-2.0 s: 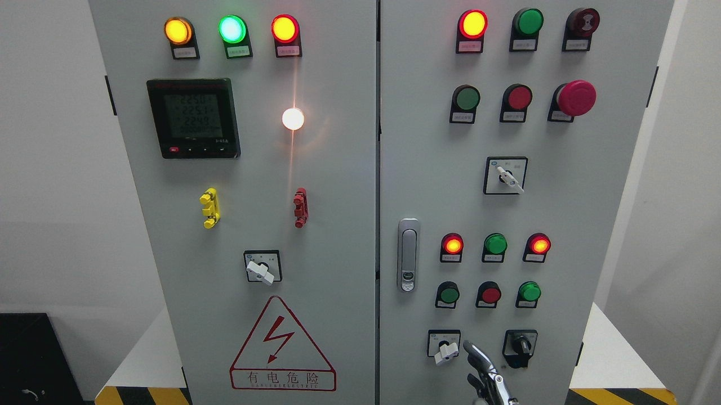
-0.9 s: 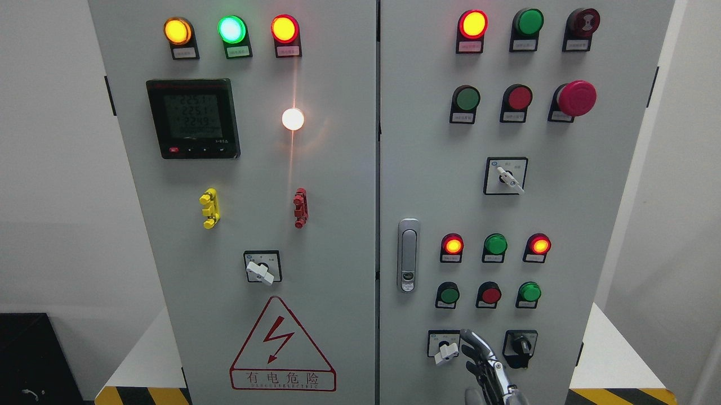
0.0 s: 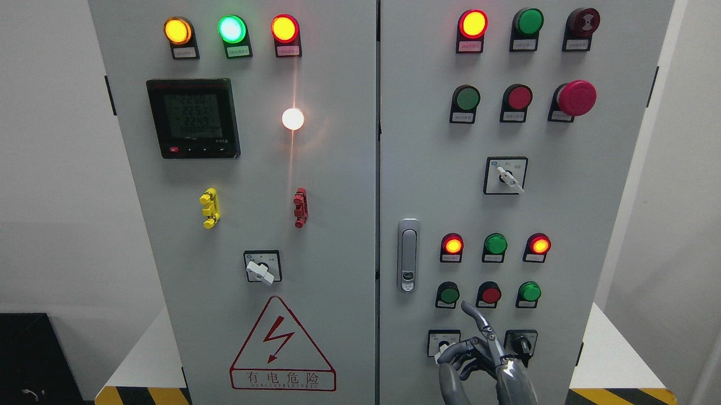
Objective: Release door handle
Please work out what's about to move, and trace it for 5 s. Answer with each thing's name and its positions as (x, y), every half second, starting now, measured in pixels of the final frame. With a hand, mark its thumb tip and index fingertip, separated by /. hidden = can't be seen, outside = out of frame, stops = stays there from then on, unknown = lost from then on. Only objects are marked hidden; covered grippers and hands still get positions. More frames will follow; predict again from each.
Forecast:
grey robot hand: (444, 362)/(463, 304) (433, 359)/(456, 298) (420, 354)/(447, 291) (408, 350)/(437, 285) (400, 346)/(426, 282) (392, 343)/(416, 279) (388, 340)/(409, 276) stops

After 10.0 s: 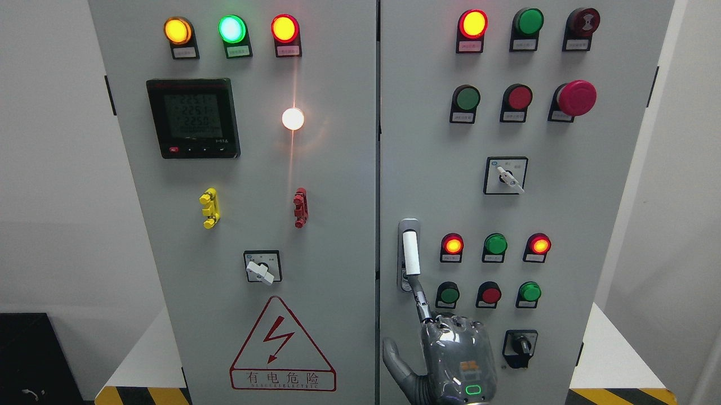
grey robot hand: (388, 340)/(411, 277) (392, 344)/(412, 299) (395, 344)/(426, 322) (394, 331)/(434, 315) (398, 314)/(436, 296) (396, 300)/(434, 282) (394, 286)/(433, 268) (393, 281)/(430, 264) (396, 278)/(430, 262) (399, 270)/(431, 258) (399, 270)/(431, 257)

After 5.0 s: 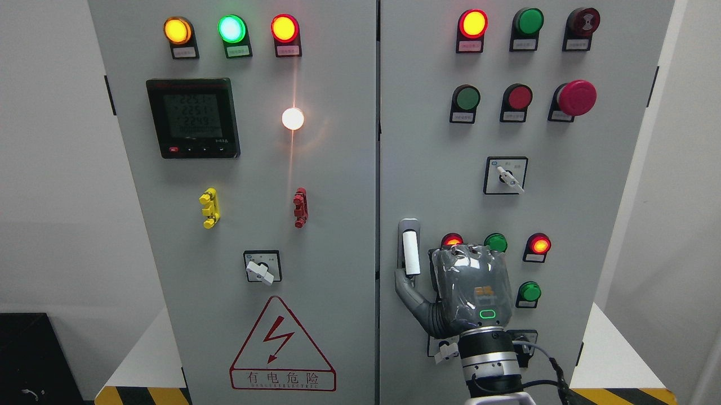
grey robot hand: (399, 270)/(431, 256) (400, 269)/(433, 256) (401, 269)/(434, 256) (403, 269)/(436, 256) (404, 268)/(438, 256) (408, 268)/(442, 256) (411, 268)/(446, 255) (416, 268)/(449, 255) (418, 268)/(451, 255) stops

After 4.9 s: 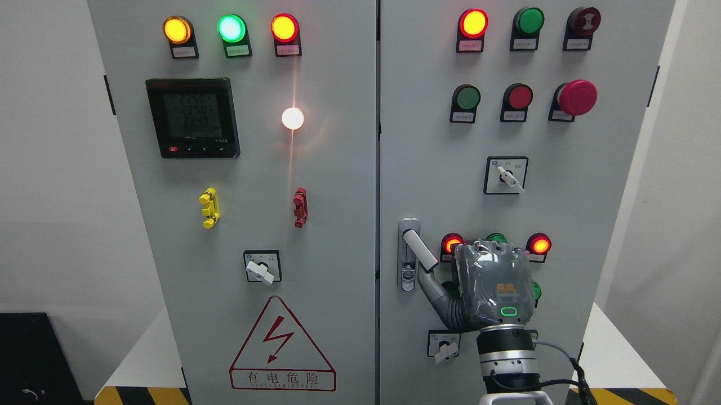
grey robot hand: (422, 267)/(455, 254) (424, 264)/(457, 253) (427, 262)/(461, 252) (429, 261)/(462, 251) (430, 260)/(464, 250) (431, 259)/(466, 250) stops

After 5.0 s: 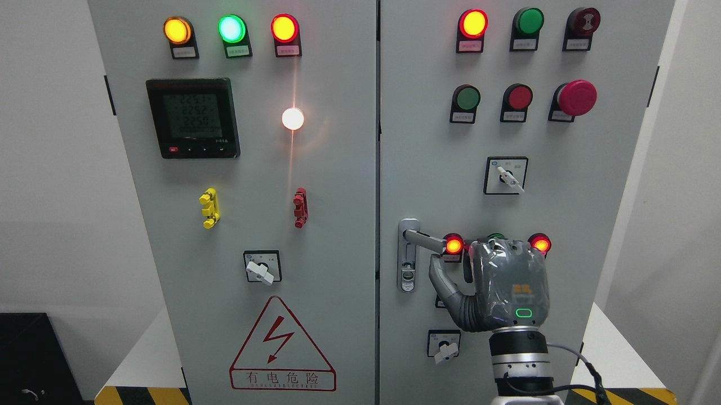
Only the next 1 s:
grey robot hand: (435, 256)/(469, 251) (433, 298)/(466, 282) (451, 334)/(488, 303)

